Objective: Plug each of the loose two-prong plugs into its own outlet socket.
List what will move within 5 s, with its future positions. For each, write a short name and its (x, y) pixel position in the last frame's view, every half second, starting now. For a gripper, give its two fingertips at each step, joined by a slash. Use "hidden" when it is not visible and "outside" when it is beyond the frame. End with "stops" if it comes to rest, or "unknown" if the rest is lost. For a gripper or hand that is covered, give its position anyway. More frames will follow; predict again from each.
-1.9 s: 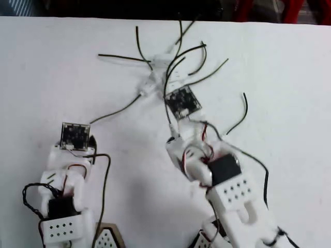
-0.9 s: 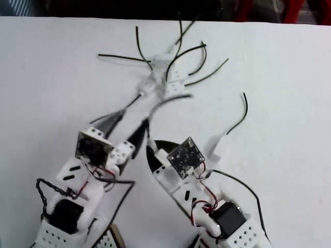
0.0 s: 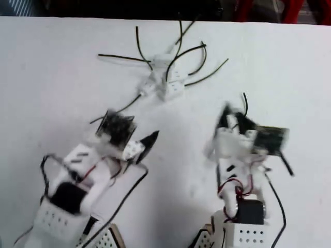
white plug with black cord: (232, 110) (288, 111) (291, 111) (291, 111) (291, 111) (286, 109) (280, 108) (269, 106) (266, 106) (247, 106) (202, 117)
white outlet socket with black cord: (219, 148) (219, 148) (219, 148) (218, 143) (195, 129) (170, 142) (148, 154) (145, 157) (144, 157) (140, 157) (138, 158)
left gripper: (159, 130)/(129, 118) (199, 146)/(176, 127) (221, 151)/(205, 135) (221, 148)/(211, 138) (199, 137)/(188, 126) (173, 150)/(163, 138) (152, 158)/(139, 146) (141, 150)/(123, 136) (135, 146)/(115, 132) (127, 149)/(105, 136) (121, 149)/(97, 137)
right gripper: (228, 104)/(236, 111) (285, 106)/(289, 116) (288, 107)/(290, 116) (288, 107)/(290, 116) (289, 107)/(291, 117) (283, 105)/(285, 115) (277, 103)/(279, 113) (266, 102)/(270, 112) (262, 102)/(267, 111) (244, 101)/(249, 110) (197, 115)/(206, 119)

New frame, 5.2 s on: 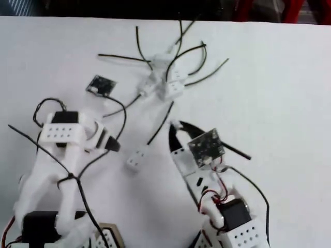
white plug with black cord: (176, 125) (150, 129) hidden hidden hidden hidden hidden hidden (164, 98) (164, 105) (164, 113)
white outlet socket with black cord: (138, 158) (138, 158) (138, 158) (139, 158) (140, 158) (142, 158) (142, 158) (148, 154) (164, 128) (165, 117) (161, 119)
left gripper: (119, 148)/(95, 136) (96, 147)/(66, 143) (92, 151)/(65, 155) (92, 151)/(65, 155) (92, 151)/(65, 155) (92, 151)/(65, 155) (92, 151)/(65, 155) (93, 150)/(66, 153) (94, 149)/(68, 152) (94, 149)/(68, 152) (90, 148)/(68, 150)
right gripper: (171, 125)/(181, 125) (146, 134)/(155, 130) (132, 151)/(140, 147) (133, 151)/(140, 146) (134, 152)/(141, 147) (135, 159)/(142, 154) (135, 159)/(142, 154) (142, 154)/(149, 149) (155, 120)/(162, 115) (160, 107)/(169, 103) (168, 126)/(178, 122)

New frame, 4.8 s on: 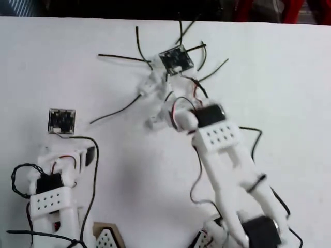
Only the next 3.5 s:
left gripper: (94, 149)/(68, 152) (83, 145)/(69, 147) (77, 143)/(68, 143) (83, 144)/(75, 144) (88, 146)/(82, 145) (92, 156)/(85, 155) (95, 170)/(88, 168) (95, 170)/(88, 168)
right gripper: (161, 113)/(171, 109) (179, 145)/(188, 141) (202, 145)/(209, 144) (204, 149)/(211, 149) (206, 153)/(213, 153) (211, 167)/(217, 167) (212, 171)/(218, 171) (212, 171)/(218, 171)

